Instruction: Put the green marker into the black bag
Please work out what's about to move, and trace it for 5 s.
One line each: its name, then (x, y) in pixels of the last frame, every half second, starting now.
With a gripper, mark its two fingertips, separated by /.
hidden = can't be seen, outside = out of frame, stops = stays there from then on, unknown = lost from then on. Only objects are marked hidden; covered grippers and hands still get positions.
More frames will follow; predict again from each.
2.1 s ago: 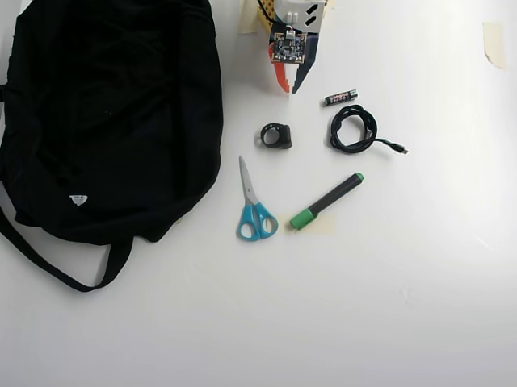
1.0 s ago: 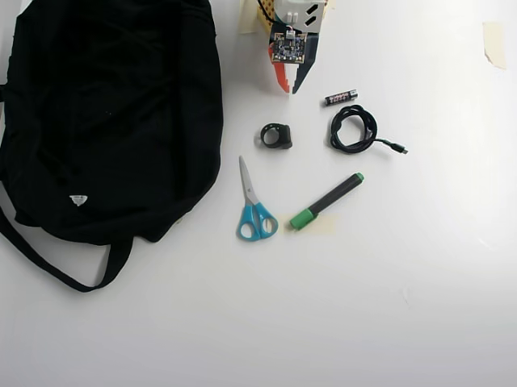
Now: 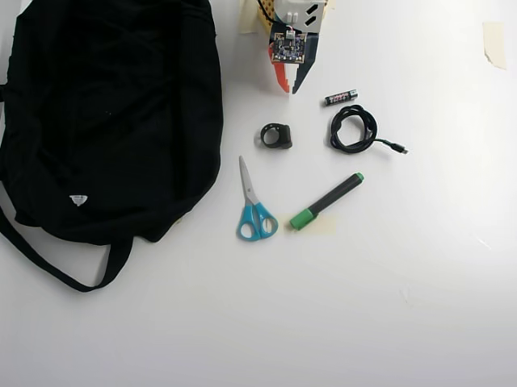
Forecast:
gripper: (294, 93)/(294, 93) (295, 97)/(295, 98) (309, 104)/(309, 104) (319, 145)/(319, 145) (318, 195)/(318, 195) (313, 237)/(313, 237) (316, 240)/(316, 240) (327, 227)/(326, 227) (339, 188)/(339, 188) (344, 168)/(344, 168) (356, 163)/(356, 163)

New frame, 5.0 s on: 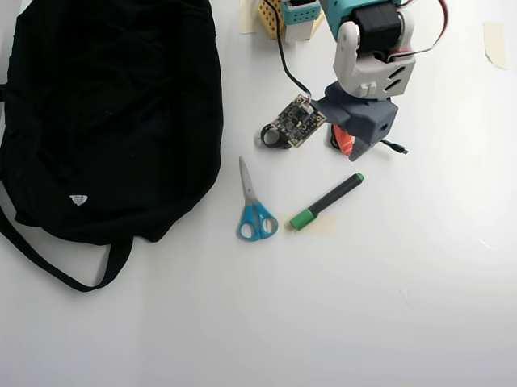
gripper: (356, 163)/(356, 163) (346, 183)/(344, 183) (347, 191)/(323, 198) (366, 195)/(345, 204) (373, 209)/(351, 217) (363, 198)/(338, 208) (358, 205)/(332, 213) (353, 211)/(327, 218) (347, 213)/(321, 219) (342, 207)/(320, 212) (339, 200)/(326, 203)

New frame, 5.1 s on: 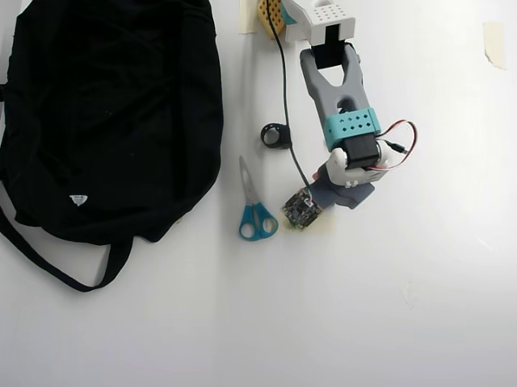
green and black marker: (325, 200) (325, 199) (327, 198) (343, 201) (368, 206) (344, 181) (294, 143) (228, 96) (144, 73) (121, 76) (128, 83)
gripper: (339, 198)/(326, 201) (340, 194)/(330, 196) (340, 193)/(335, 194) (361, 195)/(356, 197) (375, 200)/(371, 203) (351, 181)/(347, 184) (313, 142)/(308, 145) (240, 100)/(234, 101) (119, 46)/(114, 42) (123, 80)/(112, 71) (280, 131)/(280, 131)

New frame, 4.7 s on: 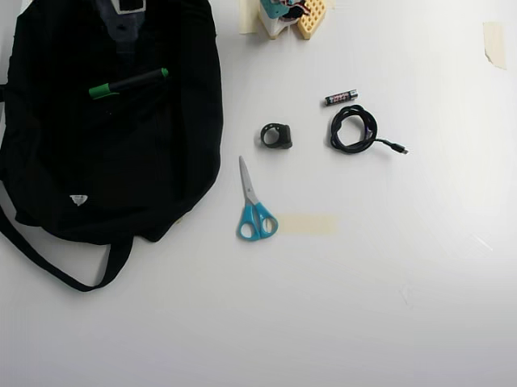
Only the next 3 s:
gripper: (124, 62)/(108, 48) (311, 127)/(311, 127) (325, 84)/(325, 84) (319, 86)/(319, 86) (299, 87)/(299, 87) stops

